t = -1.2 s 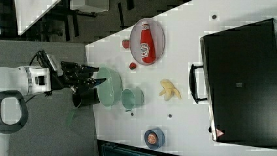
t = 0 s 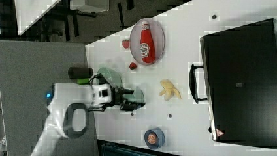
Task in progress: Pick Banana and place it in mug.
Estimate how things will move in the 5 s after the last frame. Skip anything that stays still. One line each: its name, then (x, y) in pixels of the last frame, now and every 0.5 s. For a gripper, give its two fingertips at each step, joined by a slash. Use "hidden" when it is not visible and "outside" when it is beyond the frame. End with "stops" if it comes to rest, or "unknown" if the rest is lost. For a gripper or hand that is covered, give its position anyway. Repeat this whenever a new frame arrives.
yellow plush banana: (169, 90) (170, 89) (170, 88) (167, 88) (137, 88) (107, 87) (92, 94) (107, 104) (122, 100) (128, 99) (129, 99)
robot gripper: (145, 104)/(134, 91) (155, 100)/(147, 90) (166, 95)/(160, 90) (171, 91)/(168, 89) (141, 92)/(138, 89) (111, 92)/(108, 89) (97, 100)/(93, 96) (109, 109)/(105, 103) (120, 105)/(112, 97) (120, 106)/(112, 95) (115, 109)/(107, 94)

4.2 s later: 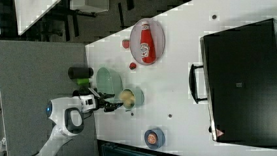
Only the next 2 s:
robot gripper: (123, 103)/(115, 95) (118, 107)/(110, 95) (113, 110)/(106, 94) (108, 114)/(101, 93) (103, 113)/(95, 92)

